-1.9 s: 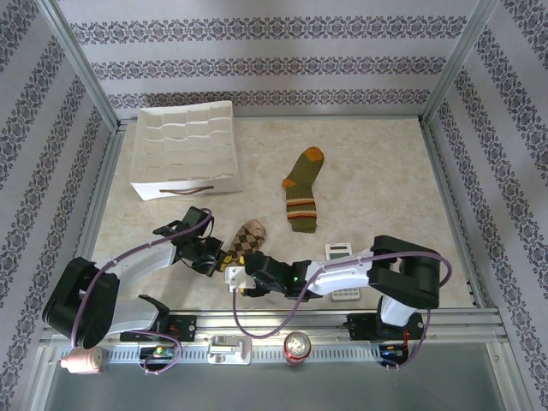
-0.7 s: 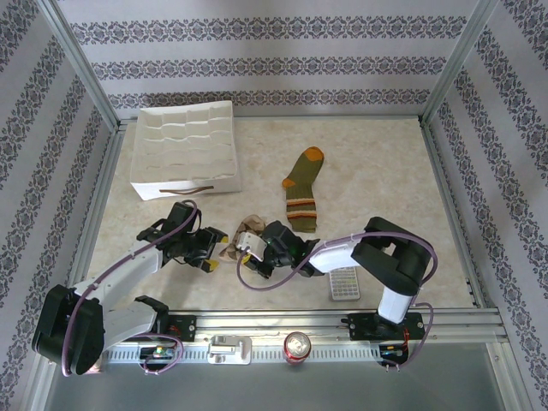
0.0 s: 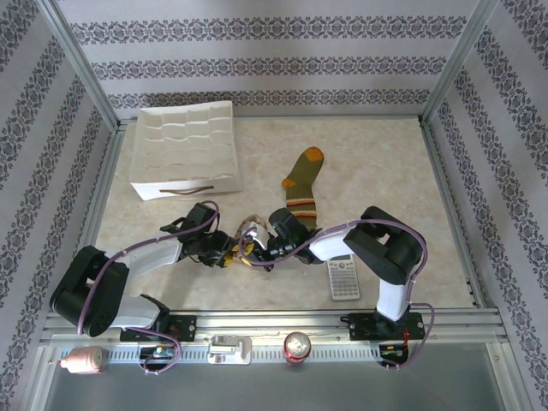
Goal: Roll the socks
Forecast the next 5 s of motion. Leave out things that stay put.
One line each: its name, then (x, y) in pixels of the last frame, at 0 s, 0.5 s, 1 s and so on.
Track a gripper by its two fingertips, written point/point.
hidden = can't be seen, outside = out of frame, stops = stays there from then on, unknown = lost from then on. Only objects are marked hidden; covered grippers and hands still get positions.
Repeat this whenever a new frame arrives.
brown argyle sock: (246, 239) (238, 253) (237, 252) (236, 250) (237, 247) (239, 246) (241, 247) (243, 248) (245, 249) (244, 246) (246, 241)
robot's left gripper: (232, 259)/(237, 251) (223, 269)/(224, 268) (223, 270)/(223, 269) (217, 274)/(224, 260) (215, 263)/(224, 245) (223, 265)/(230, 251) (226, 265)/(233, 252) (234, 257)/(234, 256) (233, 259)/(234, 258) (232, 258)/(233, 257) (220, 266)/(232, 247)
robot's right gripper: (245, 258)/(245, 258) (250, 274)/(253, 258) (236, 280)/(236, 263) (235, 270)/(235, 270) (241, 266)/(241, 266) (242, 263)/(242, 263) (243, 260)/(243, 260) (246, 260)/(248, 256) (249, 272)/(254, 254) (243, 263)/(244, 256) (247, 259)/(247, 259)

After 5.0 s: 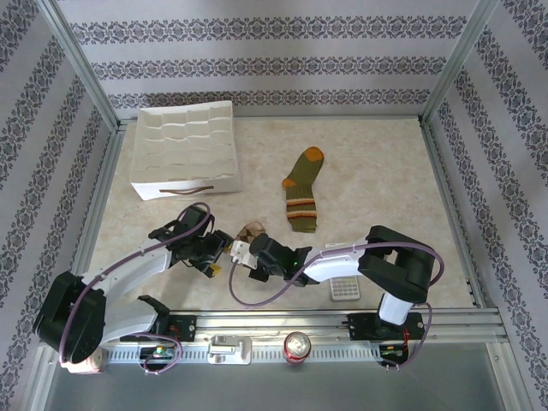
brown argyle sock: (246, 241) (248, 240) (249, 241) (250, 244) (245, 252) (248, 258) (247, 256) (248, 253) (249, 251) stops
robot's left gripper: (220, 266)/(232, 247) (223, 260)/(233, 245) (231, 255)/(241, 242) (238, 251)/(246, 243) (234, 258)/(235, 257) (236, 266)/(237, 264) (237, 266)/(238, 264) (221, 271)/(236, 251) (221, 256)/(233, 236) (236, 261)/(249, 245) (246, 253)/(248, 251)
robot's right gripper: (247, 259)/(247, 259) (250, 257)/(250, 257) (250, 256)/(250, 256) (252, 252)/(252, 252) (250, 260)/(253, 252) (254, 274)/(261, 256) (242, 270)/(248, 255) (247, 260)/(247, 260) (254, 255)/(254, 255) (256, 251)/(256, 251) (257, 252)/(260, 250)

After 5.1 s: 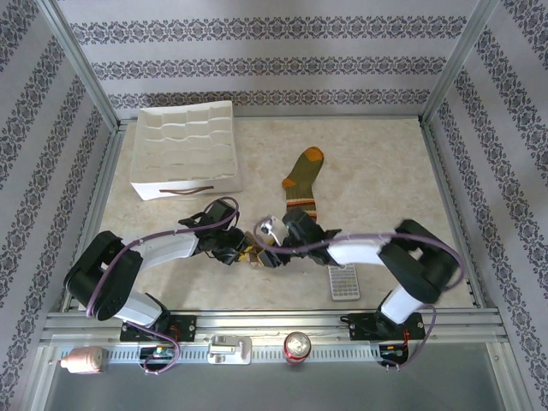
brown argyle sock: (253, 249) (245, 260) (243, 256) (244, 252) (244, 250) (247, 250) (250, 250) (250, 254) (246, 255) (241, 252) (243, 250)
robot's left gripper: (246, 254)/(248, 251) (237, 262)/(240, 259) (236, 260)/(238, 257) (231, 263)/(242, 247) (228, 259)/(238, 244) (237, 256)/(247, 242) (246, 248)/(246, 247) (243, 253)/(245, 251) (243, 253)/(245, 250) (235, 255)/(244, 244) (236, 255)/(246, 237)
robot's right gripper: (259, 257)/(266, 249) (247, 272)/(254, 253) (245, 262)/(247, 258) (247, 259)/(248, 257) (249, 256)/(250, 255) (252, 251)/(254, 251) (253, 250)/(257, 251) (256, 276)/(267, 247) (246, 263)/(251, 246) (247, 252)/(247, 252) (249, 250)/(250, 249)

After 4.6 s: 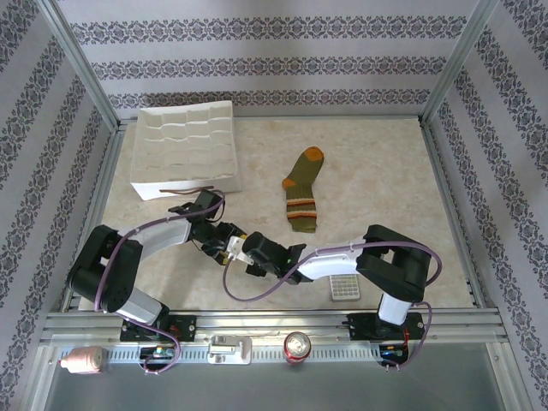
brown argyle sock: (241, 251) (244, 249) (243, 236) (226, 174) (221, 167) (220, 173) stops
green and orange striped sock: (302, 188) (302, 188) (302, 188) (302, 188) (302, 188) (302, 188) (302, 188) (302, 188) (302, 188) (300, 189) (289, 197)
robot's left gripper: (232, 258)/(243, 242) (237, 255)/(247, 236) (246, 244)/(247, 242) (221, 176)/(223, 173) (214, 157)/(217, 154) (213, 166)/(217, 165) (217, 169)/(221, 168) (211, 171)/(231, 168) (212, 159)/(225, 153) (240, 234)/(250, 227) (223, 236)/(232, 229)
robot's right gripper: (248, 252)/(248, 251) (249, 249)/(250, 249) (252, 249)/(253, 248) (276, 208)/(294, 194) (289, 176)/(308, 165) (292, 184)/(309, 174) (292, 186)/(309, 176) (290, 191)/(307, 181) (300, 185)/(313, 180) (292, 209)/(304, 207) (260, 223)/(272, 223)

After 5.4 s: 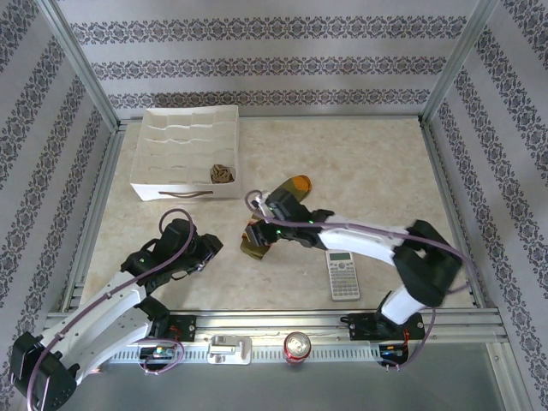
green and orange striped sock: (272, 214) (272, 213) (272, 213) (272, 213) (269, 215) (267, 217) (268, 216) (269, 216) (269, 216) (273, 214) (259, 227)
robot's left gripper: (212, 254)/(220, 246) (214, 265)/(220, 253) (214, 261)/(219, 249) (214, 263)/(219, 251) (218, 265)/(223, 255) (224, 258)/(229, 247) (235, 249)/(240, 240) (239, 244)/(243, 236) (236, 247)/(243, 237) (243, 237)/(243, 237) (229, 257)/(229, 257)
robot's right gripper: (249, 233)/(262, 226) (258, 268)/(262, 249) (255, 252)/(256, 243) (256, 249)/(256, 249) (257, 254)/(257, 254) (255, 247)/(255, 247) (254, 245)/(254, 245) (254, 244)/(254, 244) (254, 244)/(254, 244) (254, 245)/(258, 241) (253, 273)/(255, 255)

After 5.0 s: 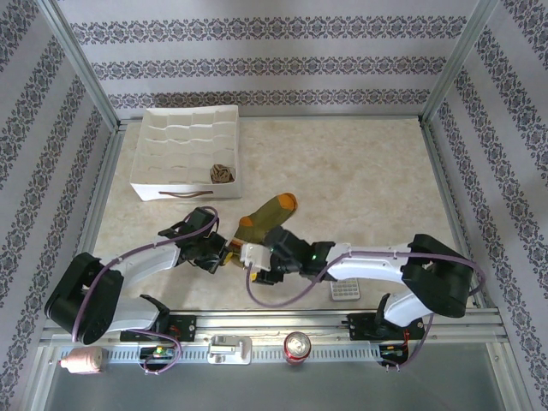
robot's left gripper: (229, 257)/(229, 257) (229, 259)/(229, 259) (227, 259)/(230, 253) (227, 255)/(234, 238) (239, 257)/(245, 242) (242, 255)/(242, 255) (233, 269)/(233, 269) (233, 269)/(233, 269) (233, 269)/(234, 268) (226, 267)/(232, 249) (227, 259)/(231, 247)
robot's right gripper: (253, 273)/(255, 255) (243, 270)/(243, 257) (245, 260)/(245, 260) (253, 256)/(253, 256) (254, 254)/(254, 254) (254, 256)/(254, 256) (249, 278)/(251, 261) (242, 273)/(243, 261) (245, 266)/(245, 266) (248, 259)/(248, 259) (247, 255)/(247, 255)

